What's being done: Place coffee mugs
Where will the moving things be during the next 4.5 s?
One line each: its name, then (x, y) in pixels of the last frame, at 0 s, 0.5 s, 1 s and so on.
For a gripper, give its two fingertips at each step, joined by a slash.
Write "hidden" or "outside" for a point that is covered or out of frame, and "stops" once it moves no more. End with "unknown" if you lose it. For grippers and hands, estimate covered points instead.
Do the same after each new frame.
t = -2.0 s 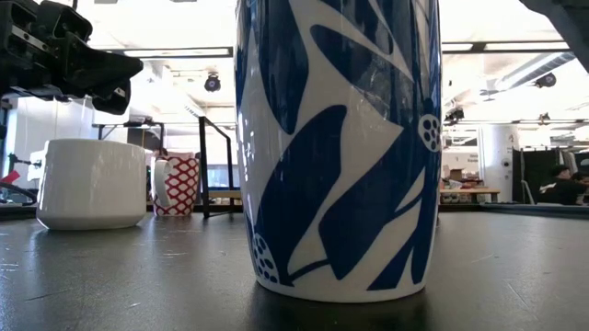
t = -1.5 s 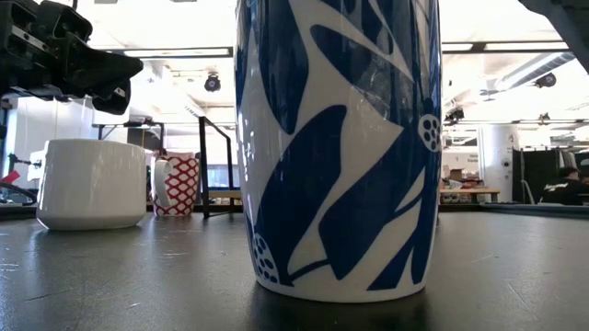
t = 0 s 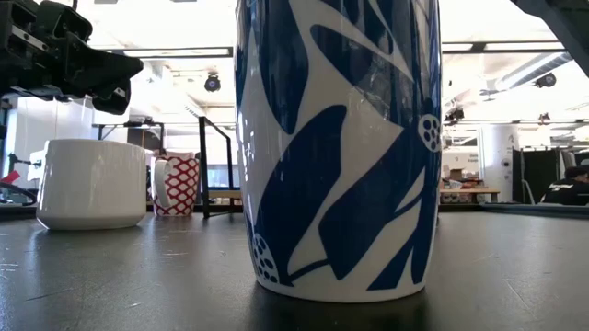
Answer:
blue and white floral mug: (339, 129) (339, 129) (339, 129) (339, 129) (339, 129) (339, 129) (348, 129) (371, 123) (310, 138) (298, 172)
right gripper: outside outside outside outside outside outside outside outside (324, 103)/(332, 106) (315, 144)/(323, 145)

